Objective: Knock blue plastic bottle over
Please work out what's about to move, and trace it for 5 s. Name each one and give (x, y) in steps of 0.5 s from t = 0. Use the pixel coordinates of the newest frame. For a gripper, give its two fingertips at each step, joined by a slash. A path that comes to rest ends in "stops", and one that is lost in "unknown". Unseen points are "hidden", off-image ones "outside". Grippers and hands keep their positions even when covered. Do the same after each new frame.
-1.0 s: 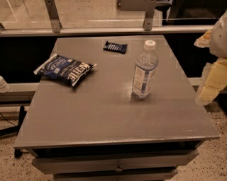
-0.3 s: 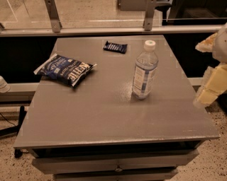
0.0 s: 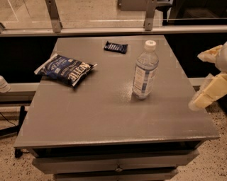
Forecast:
clear plastic water bottle with blue label: (145, 71) (145, 71) (145, 71) (145, 71) (137, 74) (135, 74) (136, 70) (133, 70) (130, 69) (127, 84) (127, 97)
robot gripper with yellow fingers: (192, 107)/(199, 56) (175, 104)/(188, 63) (157, 99)/(174, 66) (137, 91)/(154, 64) (123, 85)/(135, 68) (124, 82)/(131, 70) (127, 79)/(132, 66) (127, 81)/(128, 65) (128, 82)/(124, 64) (127, 96)/(120, 77) (129, 109)/(119, 90)

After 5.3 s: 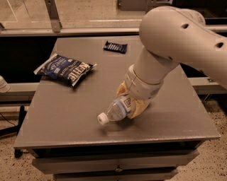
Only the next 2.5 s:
robot gripper with yellow fingers: (131, 117)/(118, 99) (138, 122)/(116, 93) (144, 127)/(114, 86) (153, 127)/(120, 78) (166, 117)/(145, 66) (186, 106)/(177, 57)

